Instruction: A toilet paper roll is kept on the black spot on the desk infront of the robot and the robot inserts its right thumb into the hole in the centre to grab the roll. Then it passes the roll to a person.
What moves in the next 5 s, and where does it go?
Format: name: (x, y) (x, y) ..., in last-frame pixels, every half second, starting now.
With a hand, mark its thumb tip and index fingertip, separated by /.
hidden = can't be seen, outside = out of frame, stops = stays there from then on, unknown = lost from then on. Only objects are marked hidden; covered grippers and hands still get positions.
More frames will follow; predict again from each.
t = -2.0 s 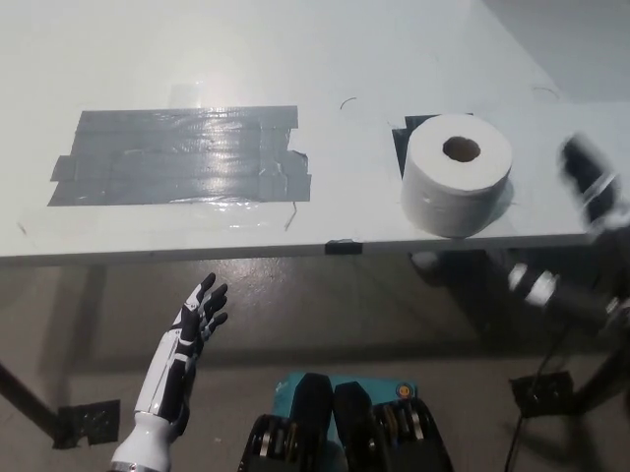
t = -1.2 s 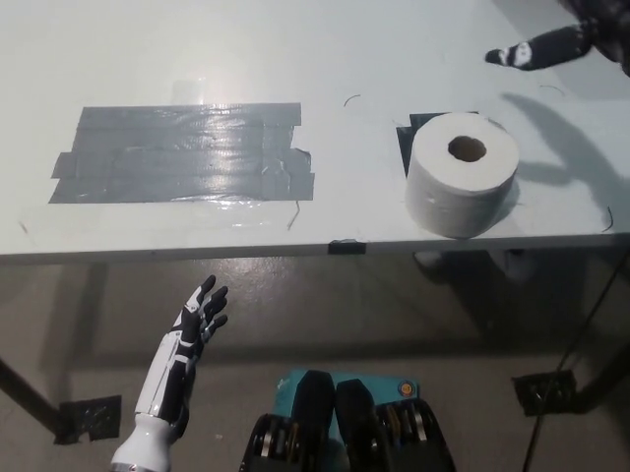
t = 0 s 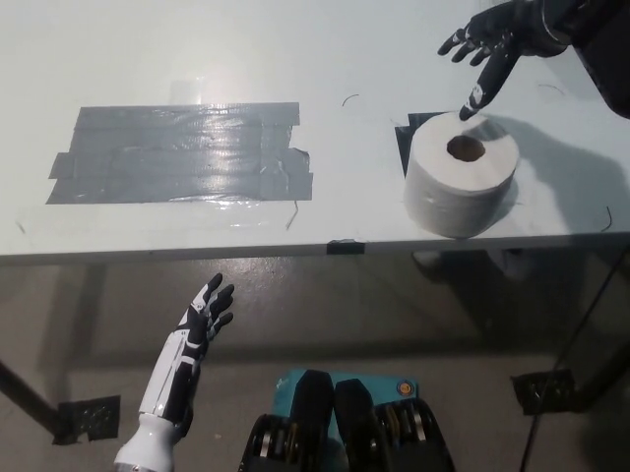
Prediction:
white toilet paper roll: (461, 174) (461, 174) (461, 174) (461, 174) (461, 174) (461, 174) (461, 174) (461, 174) (461, 174) (456, 177) (449, 164)
left robot hand: (192, 309)/(219, 275) (192, 307)/(220, 274) (193, 302)/(221, 269) (194, 297)/(222, 263) (195, 291)/(223, 259) (196, 286)/(223, 254) (196, 285)/(223, 253) (198, 281)/(226, 248) (198, 279)/(227, 246) (199, 275)/(227, 241) (200, 267)/(229, 233)
right robot hand: (463, 116)/(440, 52) (472, 124)/(449, 65) (481, 143)/(456, 76) (485, 152)/(461, 79) (483, 145)/(461, 72) (480, 127)/(458, 54) (473, 137)/(452, 63) (466, 156)/(444, 88) (463, 162)/(448, 96) (453, 160)/(437, 117) (447, 147)/(445, 105)

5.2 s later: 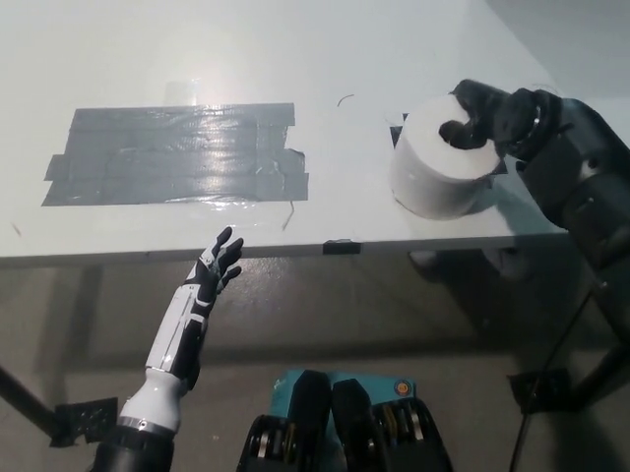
white toilet paper roll: (446, 157) (459, 134) (488, 112) (497, 36) (473, 0) (435, 1) (384, 19) (393, 70) (386, 41) (380, 41) (380, 35)
left robot hand: (200, 264)/(229, 229) (199, 264)/(227, 230) (199, 266)/(227, 232) (199, 268)/(227, 234) (198, 275)/(227, 242) (200, 283)/(229, 250) (203, 281)/(232, 248) (204, 278)/(234, 244) (211, 266)/(240, 232) stops
right robot hand: (444, 141)/(449, 98) (480, 122)/(491, 79) (511, 110)/(515, 67) (517, 37)/(520, 4) (491, 0)/(489, 0) (454, 1)/(453, 0) (404, 19)/(419, 6) (413, 71)/(439, 24) (404, 36)/(420, 0) (399, 42)/(413, 0) outside
human hand: outside outside outside outside (326, 56)/(360, 129) (302, 128)/(342, 196) (301, 109)/(342, 179) (295, 86)/(344, 155) (306, 69)/(356, 119) (302, 73)/(350, 111) (309, 41)/(351, 64)

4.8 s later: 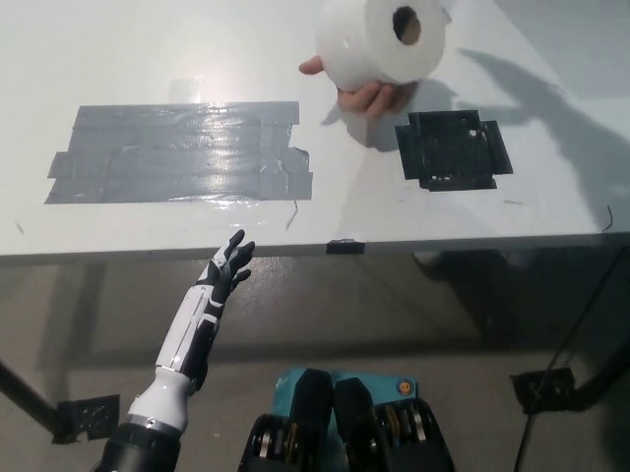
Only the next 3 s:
left robot hand: (213, 265)/(242, 231) (213, 265)/(242, 233) (215, 275)/(243, 244) (212, 304)/(239, 274) (209, 342)/(236, 311) stops
right robot hand: outside outside (426, 185)/(434, 94) (409, 372)/(407, 267) (431, 406)/(452, 317) (440, 405)/(469, 321) (441, 400)/(469, 320)
human hand: (302, 68)/(350, 105) (320, 0)/(351, 3) outside outside outside outside outside

